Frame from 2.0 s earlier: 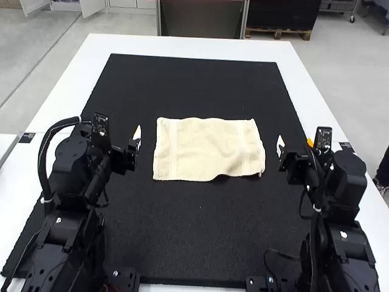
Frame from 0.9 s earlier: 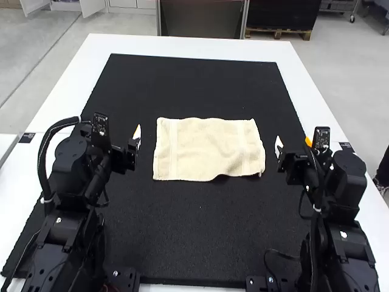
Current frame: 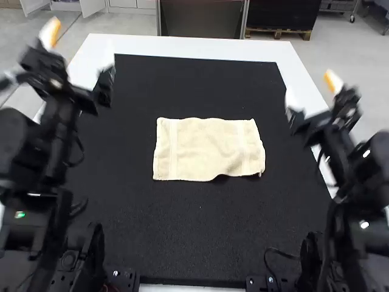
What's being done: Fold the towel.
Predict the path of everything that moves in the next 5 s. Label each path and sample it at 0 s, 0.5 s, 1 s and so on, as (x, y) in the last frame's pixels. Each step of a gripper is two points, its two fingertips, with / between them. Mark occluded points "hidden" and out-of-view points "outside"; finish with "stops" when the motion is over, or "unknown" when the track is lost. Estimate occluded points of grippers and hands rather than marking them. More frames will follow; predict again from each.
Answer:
cream towel: (208, 149) (208, 149) (208, 149) (208, 149) (208, 149) (208, 149) (208, 149) (208, 149) (208, 149) (208, 144) (206, 132)
robot's left gripper: (62, 27)/(109, 42) (116, 4)/outside (160, 79)/(182, 76) (168, 104)/(186, 101) (166, 110)/(183, 107) (154, 110)/(172, 111) (153, 113)/(171, 115) (151, 120)/(164, 120) (158, 119)/(160, 119) (160, 110)/(160, 110) (159, 100)/(159, 100)
robot's right gripper: (289, 90)/(327, 73) outside/(316, 7) (251, 80)/(270, 81) (245, 109)/(262, 106) (242, 114)/(258, 109) (242, 119)/(258, 114) (244, 119)/(257, 114) (249, 118)/(252, 117) (249, 117)/(249, 117) (248, 112)/(248, 112) (256, 89)/(256, 89)

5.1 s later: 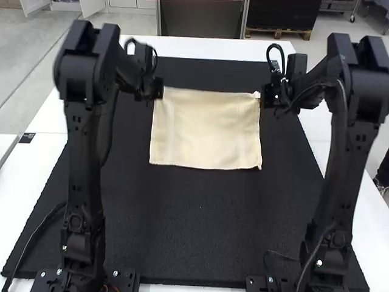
cream towel: (206, 129) (205, 127) (204, 138) (203, 142) (203, 144) (204, 147) stops
robot's left gripper: (157, 91)/(157, 91) (152, 93)/(152, 93) (147, 107)/(147, 107) (146, 116)/(146, 116) (149, 121)/(149, 121) (150, 127)/(150, 127) (140, 133)/(161, 130) (129, 103)/(151, 99) (108, 92)/(132, 88) (107, 87)/(132, 83) (107, 88)/(132, 85)
robot's right gripper: (257, 91)/(257, 91) (260, 95)/(260, 95) (260, 116)/(260, 116) (257, 118)/(257, 118) (256, 126)/(256, 126) (258, 132)/(258, 132) (251, 136)/(267, 134) (261, 121)/(280, 123) (253, 141)/(268, 148) (246, 141)/(259, 148) (245, 145)/(257, 152)

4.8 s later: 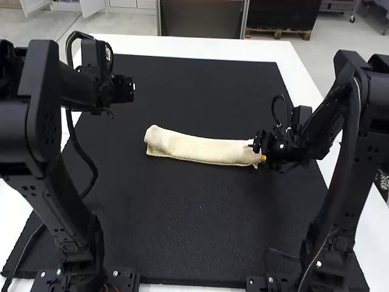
cream towel: (203, 148) (203, 148) (203, 147) (203, 145) (197, 142) (188, 134) (182, 137) (177, 141) (173, 143) (173, 142) (172, 139)
robot's left gripper: (107, 88)/(132, 84) (107, 89)/(132, 85) (107, 85)/(132, 81) (106, 81)/(131, 77) (107, 82)/(132, 77) (108, 90)/(133, 85) (107, 86)/(133, 81) (107, 98)/(133, 93) (107, 99)/(132, 94) (107, 100)/(132, 95) (107, 104)/(132, 99)
robot's right gripper: (245, 145)/(257, 153) (248, 149)/(254, 153) (253, 152)/(253, 152) (241, 128)/(241, 128) (223, 123)/(223, 123) (200, 100)/(200, 100) (177, 126)/(177, 126) (161, 122)/(161, 122) (152, 144)/(158, 134) (144, 142)/(155, 122) (138, 121)/(150, 100)

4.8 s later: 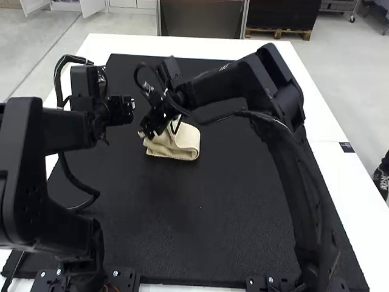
robot's left gripper: (107, 105)/(132, 100) (107, 105)/(132, 100) (107, 103)/(132, 98) (106, 96)/(132, 91) (106, 97)/(132, 92) (105, 88)/(131, 84) (104, 82)/(130, 78) stops
robot's right gripper: (139, 130)/(151, 109) (144, 142)/(156, 122) (141, 123)/(150, 107) (178, 100)/(178, 100) (173, 107)/(173, 107) (173, 119)/(173, 119) (174, 131)/(174, 131) (171, 124)/(171, 124) (163, 136)/(163, 136) (158, 135)/(158, 135) (145, 138)/(145, 138)

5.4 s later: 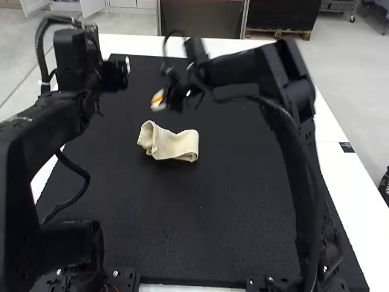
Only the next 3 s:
robot's left gripper: (98, 61)/(126, 58) (95, 0)/outside (82, 19)/(118, 13) (70, 46)/(108, 43) (84, 71)/(119, 74) (97, 106)/(128, 108) (104, 113)/(132, 115)
robot's right gripper: (153, 103)/(153, 96) outside outside (309, 63)/(344, 63) (305, 92)/(340, 95) (305, 112)/(338, 118) (303, 134)/(333, 143)

